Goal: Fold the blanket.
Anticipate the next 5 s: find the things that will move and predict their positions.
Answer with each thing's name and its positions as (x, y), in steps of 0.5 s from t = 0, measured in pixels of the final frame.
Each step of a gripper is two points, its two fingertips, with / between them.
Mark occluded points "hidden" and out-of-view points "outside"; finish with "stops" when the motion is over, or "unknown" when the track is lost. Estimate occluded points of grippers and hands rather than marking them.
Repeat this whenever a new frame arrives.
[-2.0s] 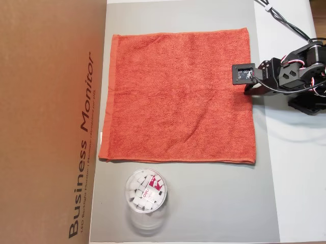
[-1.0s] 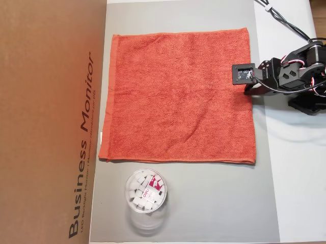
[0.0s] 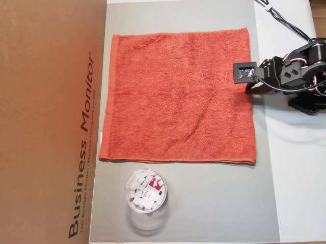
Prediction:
gripper: (245, 91)/(245, 91) (250, 85)/(250, 85) (255, 75)/(255, 75) (250, 45)/(250, 45) (262, 21)/(267, 18) (265, 14)/(275, 12) (251, 17)/(261, 15) (243, 29)/(253, 26) (236, 39)/(247, 34) (235, 42)/(245, 35) (235, 39)/(242, 35)

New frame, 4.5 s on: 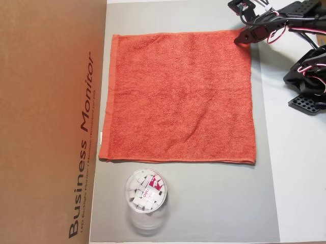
orange-red towel: (180, 98) (180, 99) (179, 100) (178, 102) (182, 95) (186, 88) (188, 82) (181, 82) (172, 93) (166, 102) (166, 103)
gripper: (235, 42)/(245, 35) (235, 39)/(242, 35) (235, 40)/(237, 39) (235, 47)/(236, 47) (233, 31)/(233, 31) (235, 1)/(235, 1) outside outside (157, 26)/(157, 26) (139, 75)/(139, 75) (136, 114)/(136, 114)

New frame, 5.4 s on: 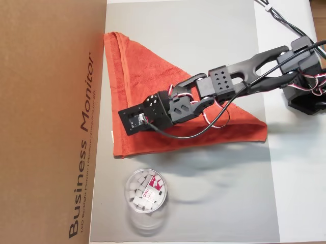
gripper: (129, 128)/(129, 128) (119, 127)/(119, 127) (122, 141)/(122, 141) (142, 137)/(142, 137) (176, 123)/(176, 122) (212, 115)/(207, 110) (229, 108)/(223, 106) (248, 117)/(242, 116) (240, 91)/(237, 89) (222, 80)/(222, 80) (213, 82)/(213, 82)

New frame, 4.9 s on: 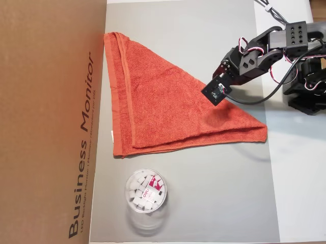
orange-red towel: (166, 105) (164, 106) (163, 108) (162, 110) (160, 112) (159, 114) (158, 115) stops
gripper: (213, 83)/(213, 83) (218, 81)/(218, 81) (207, 90)/(207, 90) (204, 108)/(204, 108) (208, 124)/(208, 124) (234, 131)/(224, 125) (259, 148)/(246, 146) (254, 154)/(242, 154) (251, 155)/(240, 156) (246, 161)/(234, 162) (239, 157)/(238, 157)

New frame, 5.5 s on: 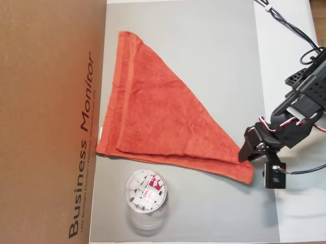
orange-red towel: (160, 118) (161, 118) (162, 117) (161, 112) (156, 101) (150, 90) (148, 77) (147, 67) (146, 62) stops
gripper: (241, 163)/(240, 163) (258, 162)/(257, 162) (243, 151)/(243, 150) (210, 118)/(209, 117) (173, 71)/(172, 71) (152, 29)/(152, 28) (140, 8)/(140, 8) (145, 1)/(145, 1) outside outside outside

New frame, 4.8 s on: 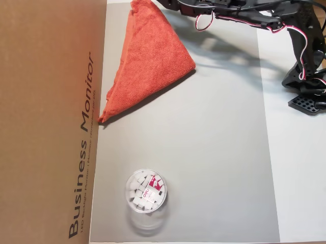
gripper: outside (147, 5)/(147, 5) (153, 13)/(153, 13) (172, 34)/(172, 34) (200, 66)/(200, 66) (217, 81)/(217, 81) (224, 87)/(224, 87) (236, 91)/(236, 91) (237, 92)/(237, 92) (234, 94)/(234, 94) (245, 96)/(245, 96)

